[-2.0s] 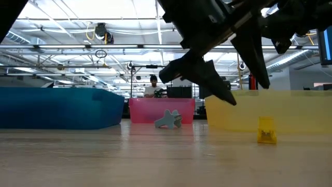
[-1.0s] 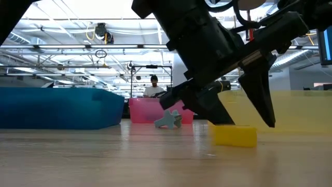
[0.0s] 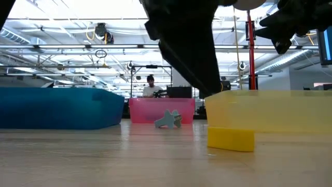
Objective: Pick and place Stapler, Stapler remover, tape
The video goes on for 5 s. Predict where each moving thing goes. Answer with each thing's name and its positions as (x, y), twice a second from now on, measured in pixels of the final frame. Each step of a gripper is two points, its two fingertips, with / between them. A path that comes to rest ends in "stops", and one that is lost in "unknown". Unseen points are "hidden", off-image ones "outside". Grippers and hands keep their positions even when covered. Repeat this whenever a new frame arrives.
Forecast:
yellow staple remover: (231, 139) (231, 139) (231, 139) (230, 139) (214, 126) (144, 81) (96, 63) hidden hidden hidden hidden
robot's left gripper: (206, 90)/(215, 86) (228, 91)/(232, 87) (244, 124)/(249, 129) (240, 144)/(242, 153) (235, 147)/(235, 150) (148, 74)/(149, 75) (84, 77)/(85, 78) (70, 106)/(72, 107) (73, 111)/(75, 113) (71, 111)/(76, 113) (76, 101)/(81, 103)

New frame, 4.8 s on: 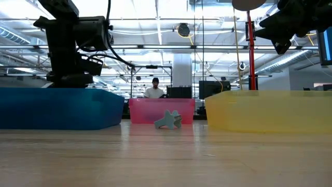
robot's left gripper: (71, 111)/(76, 113) (102, 57)/(108, 50) (91, 6)/outside (70, 3)/outside (78, 24)/(80, 7) (78, 15)/outside (66, 31)/(59, 14) (64, 45)/(57, 31) (64, 50)/(59, 37) stops
robot's right gripper: (257, 27)/(254, 35) (257, 26)/(254, 35) (270, 8)/(264, 21) outside outside outside outside outside outside outside/(324, 16) outside/(326, 90)

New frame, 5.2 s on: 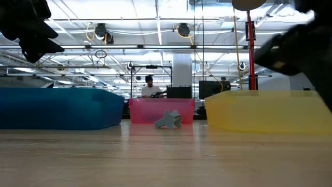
green staple remover: hidden hidden hidden hidden (312, 133) (233, 79) (174, 38) (144, 14) (123, 2) stops
robot's left gripper: (64, 50)/(59, 37) (64, 50)/(59, 37) (64, 51)/(59, 38) (64, 51)/(59, 38) (64, 51)/(59, 37) (68, 39)/(63, 23) (75, 19)/outside (102, 16)/outside (118, 14)/outside (119, 4)/outside (121, 7)/outside
robot's right gripper: outside outside outside outside/(312, 154) outside/(312, 154) (278, 141)/(271, 140) outside/(133, 3) outside outside/(121, 3) stops

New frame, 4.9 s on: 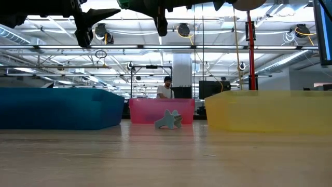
green staple remover: (123, 2) (117, 2) (117, 2) (117, 2) (117, 2) (117, 1) (118, 2) (118, 6) (118, 9) stops
robot's left gripper: (120, 6)/outside (124, 3)/outside (124, 7)/outside (124, 7)/outside (122, 5)/outside (122, 6)/outside (123, 6)/outside (125, 12)/outside (128, 16)/outside (125, 20)/outside (125, 20)/outside
robot's right gripper: outside/(121, 3) outside/(115, 4) outside/(114, 4) outside/(115, 4) outside/(115, 4) (114, 0)/(115, 6) (114, 1)/(115, 6) (114, 3)/(116, 9) stops

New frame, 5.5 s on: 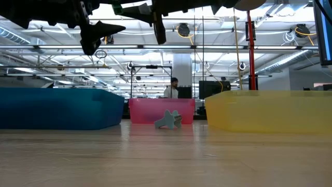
green staple remover: (117, 8) (117, 8) (114, 12) (97, 36) (67, 63) (31, 82) hidden hidden hidden hidden hidden
robot's left gripper: (126, 25)/outside (127, 19)/(124, 2) (126, 9)/(125, 4) (121, 24)/(120, 18) (72, 79)/(72, 76) (21, 94)/(21, 94) (17, 101)/(18, 101) (24, 108)/(26, 109) (24, 112)/(29, 114) (44, 97)/(52, 95) (78, 56)/(81, 45)
robot's right gripper: (115, 5)/(116, 10) (115, 3)/(116, 9) (114, 2)/(116, 10) (114, 6)/(119, 23) (115, 5)/(119, 23) (116, 10)/(121, 27) (116, 5)/(119, 23) (115, 2)/(119, 21) (115, 2)/(119, 21) (119, 1)/(121, 22) (242, 42)/(242, 66)

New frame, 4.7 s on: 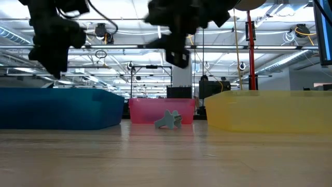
pink staple remover: hidden hidden hidden hidden hidden hidden hidden hidden (283, 68) (263, 89) hidden
robot's left gripper: (58, 82)/(64, 78) (85, 45)/(86, 32) (104, 23)/(102, 8) (103, 21)/(100, 5) (103, 21)/(100, 5) (103, 21)/(101, 6) (103, 21)/(101, 6) (99, 6)/outside (83, 23)/(71, 8) (78, 32)/(68, 21) (78, 45)/(68, 36)
robot's right gripper: (139, 18)/(141, 40) outside outside outside outside outside outside outside (285, 66)/(285, 66) (261, 97)/(261, 97) (258, 103)/(258, 103)

